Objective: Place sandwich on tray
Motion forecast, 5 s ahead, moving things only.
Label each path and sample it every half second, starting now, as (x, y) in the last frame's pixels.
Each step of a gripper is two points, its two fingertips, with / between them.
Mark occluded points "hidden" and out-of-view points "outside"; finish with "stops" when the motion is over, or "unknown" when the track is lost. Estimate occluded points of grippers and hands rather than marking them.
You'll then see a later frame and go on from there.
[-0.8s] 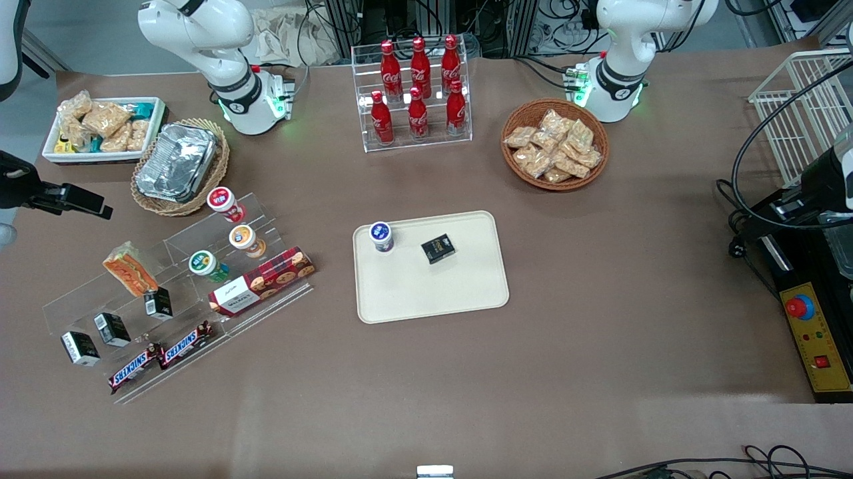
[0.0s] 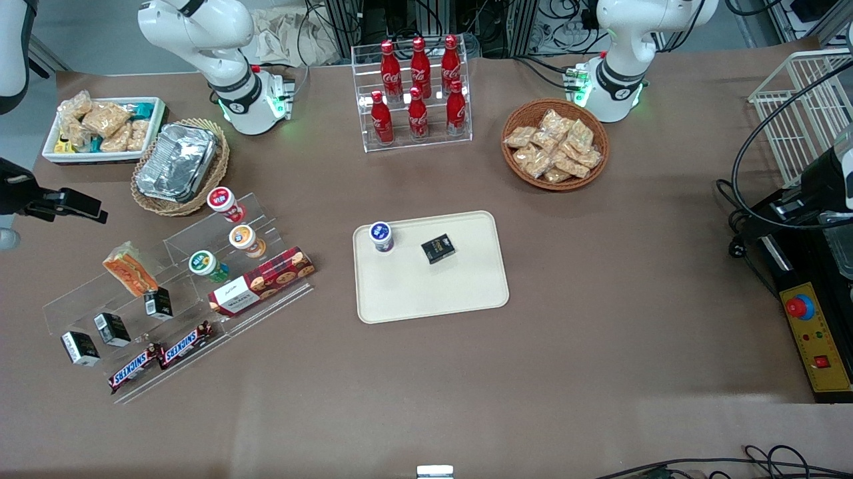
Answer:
wrapped triangular sandwich: (129, 270) (129, 270) (129, 270) (129, 270) (129, 270) (138, 275) (182, 273) (278, 274) (369, 289) (414, 304) (422, 300)
gripper: (57, 217)/(104, 219) (44, 235)/(93, 225) (67, 259)/(110, 241) (91, 265)/(131, 246) (114, 271)/(149, 255) (131, 272)/(145, 265) (159, 272)/(167, 266) (271, 266)/(276, 259) (381, 290)/(385, 283) (418, 305)/(419, 298) (429, 299)/(430, 292)

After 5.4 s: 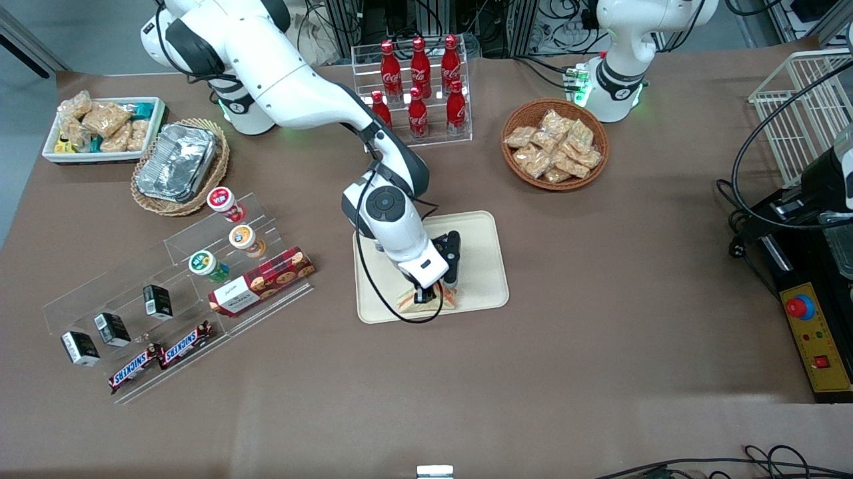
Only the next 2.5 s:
gripper: (432, 297)/(433, 290) (431, 304)/(434, 276) (372, 269)/(394, 233) (228, 282)/(272, 261) (145, 274)/(193, 260) (88, 262)/(136, 253)

